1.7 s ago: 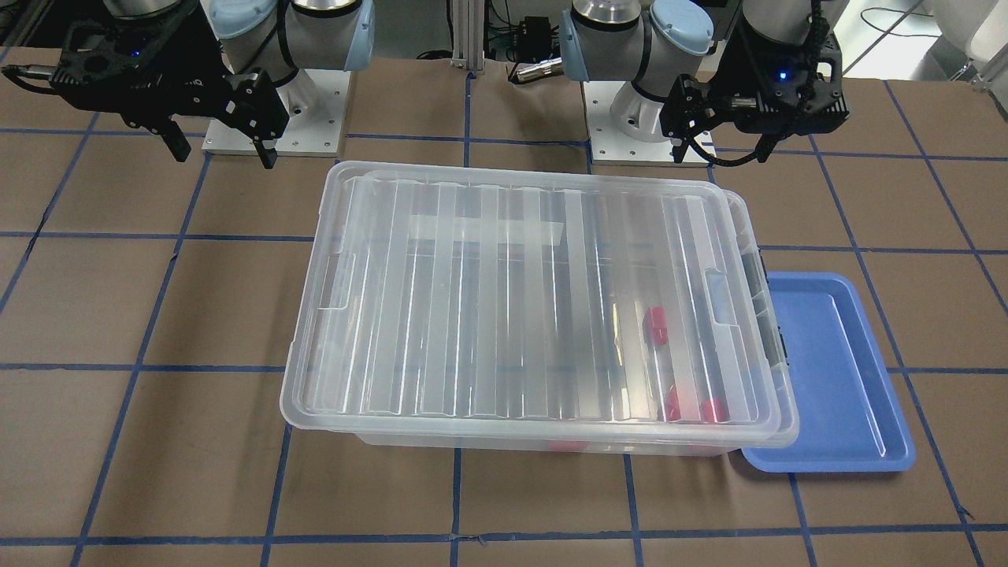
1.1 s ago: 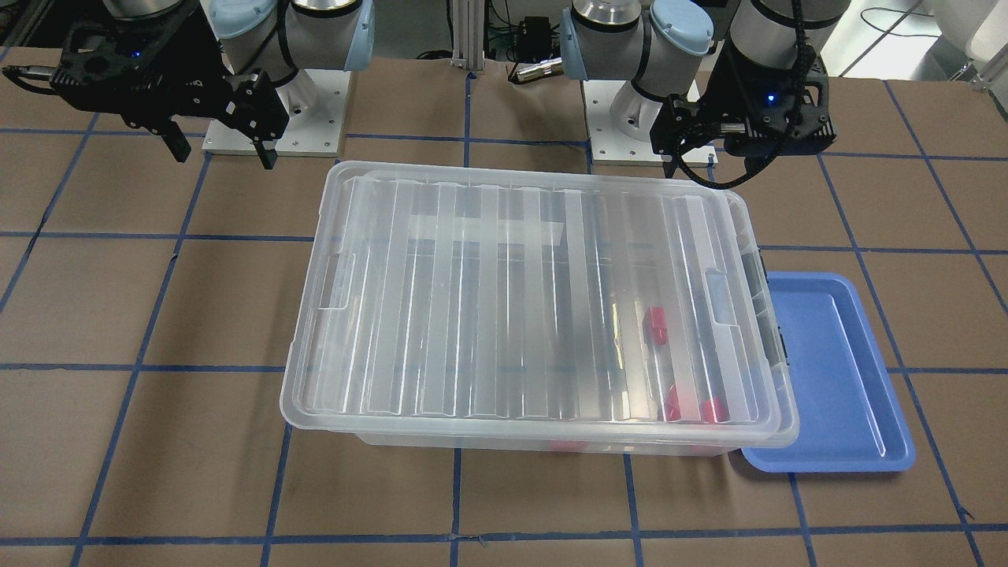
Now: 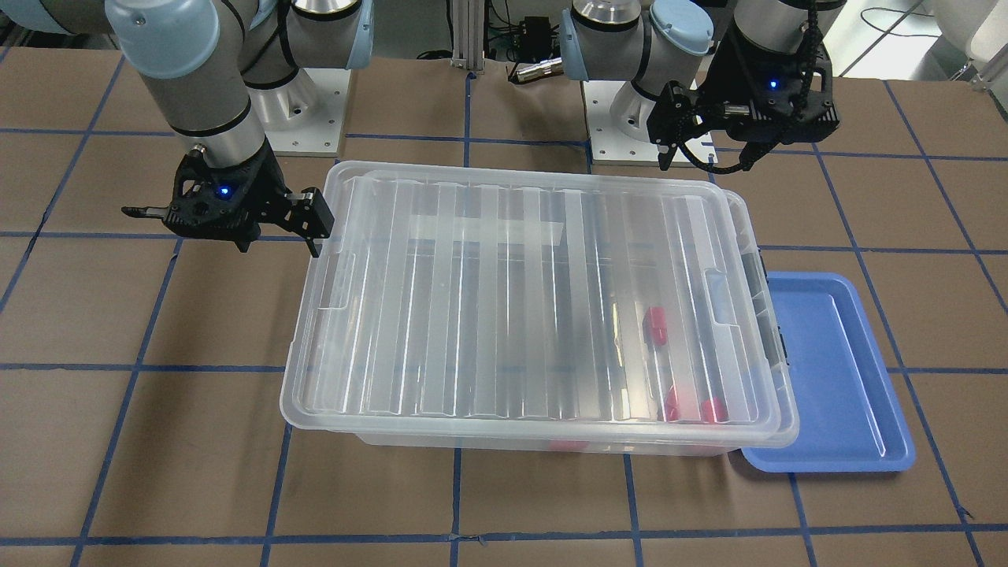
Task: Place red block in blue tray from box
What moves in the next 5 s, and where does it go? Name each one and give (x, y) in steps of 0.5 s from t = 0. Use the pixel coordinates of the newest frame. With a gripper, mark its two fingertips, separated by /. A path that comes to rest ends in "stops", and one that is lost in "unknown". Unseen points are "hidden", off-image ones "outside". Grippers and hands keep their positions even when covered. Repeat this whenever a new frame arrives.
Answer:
clear plastic box lid: (532, 301) (532, 301) (508, 300) (460, 298) (415, 295) (385, 294) (367, 293) stops
robot's left gripper: (738, 166)/(665, 165) (739, 171)/(666, 171) (744, 172)/(671, 173) (745, 173)/(672, 174) (777, 199)/(706, 199) (776, 244)/(709, 243) (749, 266)/(686, 264) (719, 279)/(662, 278) (704, 291)/(649, 290) (696, 304)/(645, 303) (687, 310)/(638, 309)
robot's right gripper: (315, 251)/(249, 246) (325, 273)/(260, 270) (309, 281)/(243, 277) (252, 284)/(182, 278) (200, 284)/(127, 279) (176, 282)/(101, 276) (155, 277)/(79, 271) (149, 274)/(71, 267) (163, 220)/(82, 214) (222, 172)/(140, 169) (224, 176)/(142, 169)

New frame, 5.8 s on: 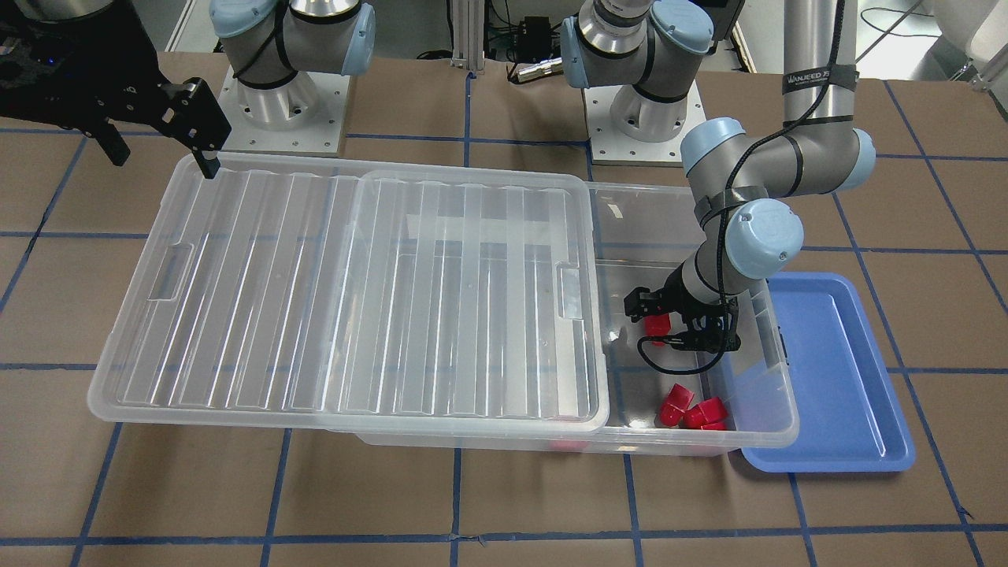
red block: (657, 324) (666, 329) (680, 331) (760, 314) (841, 297) (848, 311) (829, 333) (811, 353) (807, 359) stops
robot's left gripper: (680, 317)/(633, 316) (664, 321)/(643, 320) (680, 323)/(660, 322) (720, 295)/(696, 295) (840, 285)/(815, 285) (855, 315)/(833, 313) (835, 334)/(815, 331) (813, 349)/(793, 347) (811, 356)/(792, 353) (828, 355)/(796, 352) (887, 328)/(828, 323)
robot's right gripper: (210, 172)/(127, 160) (208, 171)/(124, 158) (208, 169)/(124, 157) (209, 167)/(126, 155) (213, 163)/(131, 151) (215, 163)/(134, 151) (215, 164)/(133, 152) (216, 165)/(134, 153) (215, 166)/(133, 153) (186, 166)/(103, 151) (131, 166)/(44, 154)

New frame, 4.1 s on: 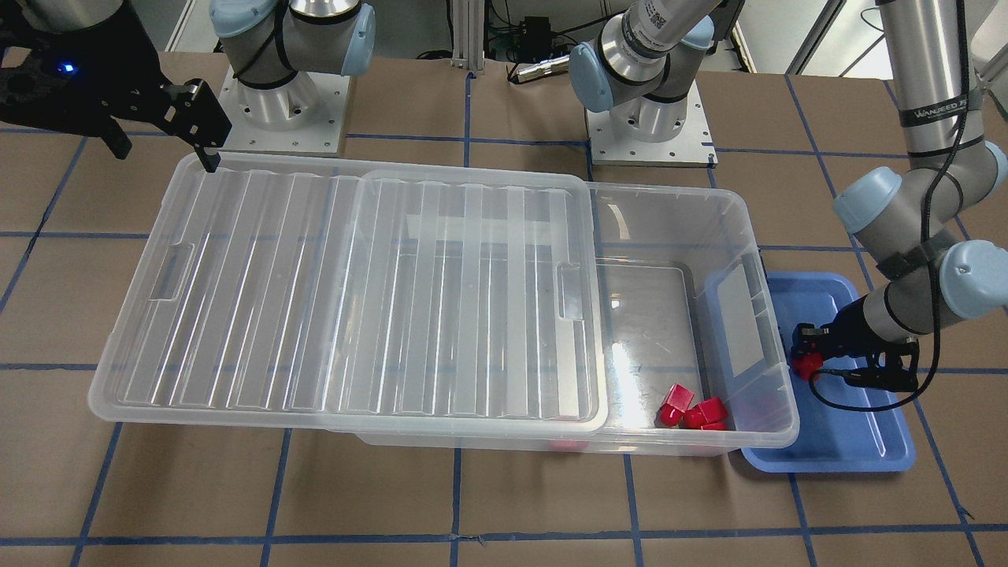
clear plastic box lid: (361, 293) (361, 293) (361, 293) (361, 293) (366, 293) (402, 296) (458, 298) (504, 300) (532, 301) stops
robot's left gripper: (812, 356)/(792, 354) (849, 352)/(802, 348) (902, 314)/(840, 310) (877, 252)/(805, 251) (755, 214)/(680, 216) (711, 197)/(639, 200) (738, 193)/(667, 198) (757, 195)/(685, 193) (756, 185)/(682, 182) stops
robot's right gripper: (211, 166)/(129, 153) (171, 166)/(87, 150) (116, 167)/(29, 158) (106, 209)/(32, 201) (139, 235)/(72, 227) (176, 246)/(111, 242) (228, 263)/(163, 258) (285, 279)/(218, 278) (293, 282)/(222, 283) (259, 217)/(175, 216) (251, 180)/(164, 178)

